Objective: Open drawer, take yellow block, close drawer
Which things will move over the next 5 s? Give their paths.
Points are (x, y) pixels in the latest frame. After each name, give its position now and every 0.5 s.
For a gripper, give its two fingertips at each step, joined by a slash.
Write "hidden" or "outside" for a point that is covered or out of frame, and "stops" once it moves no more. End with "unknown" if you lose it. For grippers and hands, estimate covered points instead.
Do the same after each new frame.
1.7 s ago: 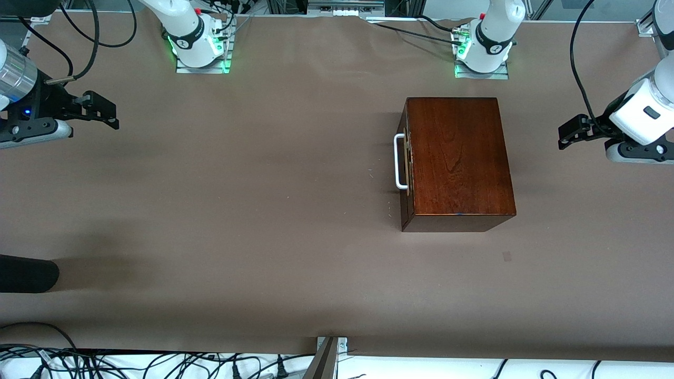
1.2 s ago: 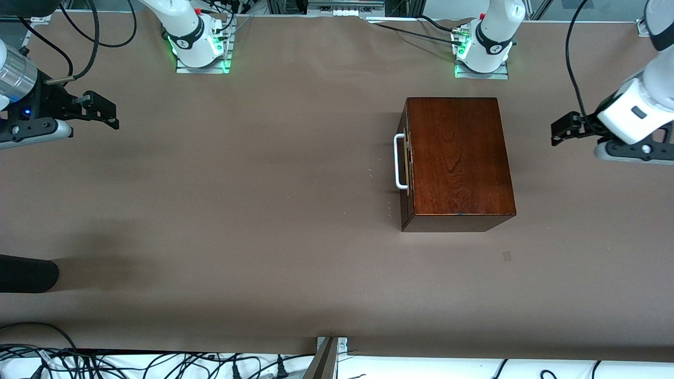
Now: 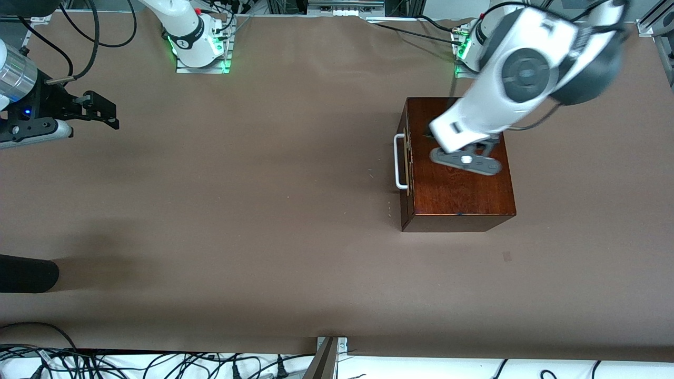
yellow block: hidden hidden hidden hidden hidden (409, 146) (398, 146) (391, 145) stops
wooden drawer with white handle: (451, 162) (451, 162) (451, 162) (451, 162) (450, 162) (438, 162) (425, 162) (418, 162) stops
robot's left gripper: (430, 138)/(465, 147) (384, 140)/(416, 146) (373, 150)/(404, 154) (372, 156)/(401, 160) (369, 159)/(398, 162) (356, 161)/(385, 164) (340, 160)/(369, 163) (334, 162)/(363, 165) (346, 157)/(380, 157) (421, 162)/(460, 162) (493, 165)/(535, 163)
robot's right gripper: (73, 133)/(115, 126) (73, 133)/(115, 126) (73, 133)/(115, 126) (73, 133)/(115, 126) (73, 133)/(115, 126) (73, 133)/(115, 126) (73, 133)/(115, 126) (73, 133)/(115, 126) (73, 133)/(115, 126) (74, 133)/(117, 125) (100, 132)/(141, 121)

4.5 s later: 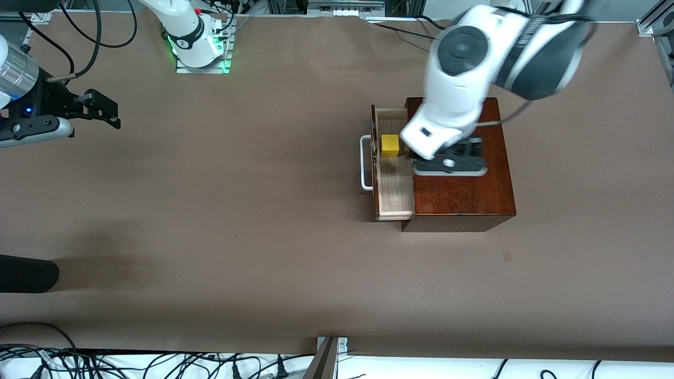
yellow block: (390, 145) (390, 145) (390, 145) (390, 145) (390, 145) (390, 145) (390, 145) (390, 145) (390, 144) (390, 137) (369, 133)
robot's left gripper: (424, 162)/(464, 163) (497, 164)/(540, 162) (547, 157)/(591, 149) (576, 163)/(619, 162) (575, 134)/(618, 133) (572, 134)/(616, 133) stops
robot's right gripper: (75, 133)/(117, 125) (101, 133)/(143, 121) (156, 147)/(192, 130) (263, 128)/(286, 100) (341, 132)/(354, 102) (380, 128)/(385, 101) (384, 147)/(388, 121) (386, 154)/(389, 128) (387, 154)/(389, 138) (391, 145)/(393, 130) (367, 145)/(373, 128)

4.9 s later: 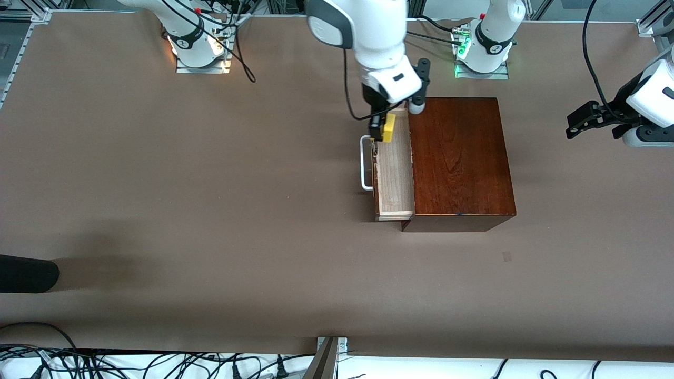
yellow block: (384, 127) (307, 154) (240, 176) (209, 181) (179, 185) (185, 185) (191, 184) stops
wooden drawer with white handle: (417, 162) (417, 162) (417, 162) (417, 162) (417, 162) (418, 162) (420, 162) (428, 162) (441, 162) (451, 162) (451, 162)
robot's left gripper: (569, 134)/(613, 134) (560, 132)/(604, 134) (505, 122)/(545, 134) (423, 116)/(448, 142) (362, 97)/(374, 126) (353, 127)/(357, 157) (357, 147)/(354, 176) (372, 147)/(369, 176) (392, 156)/(390, 185) (391, 156)/(390, 186) (414, 158)/(422, 191)
robot's right gripper: (378, 140)/(382, 123) (305, 176)/(317, 158) (208, 186)/(228, 169) (159, 191)/(180, 179) (167, 188)/(186, 182) (177, 187)/(194, 184) (182, 183)/(198, 183) (186, 184)/(201, 184) (187, 185)/(203, 184) (172, 188)/(201, 186) (147, 176)/(181, 173)

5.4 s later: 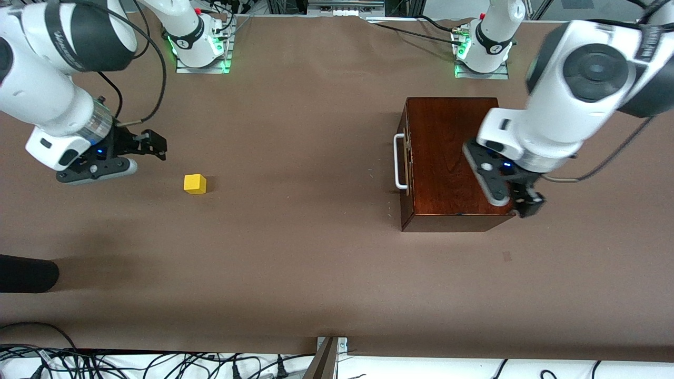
robot's left gripper: (490, 173)/(509, 209) (534, 192)/(563, 225) (543, 205)/(574, 236) (535, 195)/(574, 212) (538, 168)/(581, 177) (547, 167)/(589, 172) (554, 169)/(596, 172) (569, 170)/(614, 171) (562, 154)/(605, 156) (557, 153)/(600, 154) (554, 151)/(595, 153)
robot's right gripper: (124, 165)/(163, 158) (96, 148)/(136, 139) (88, 129)/(130, 120) (84, 128)/(125, 120) (81, 127)/(123, 119) stops

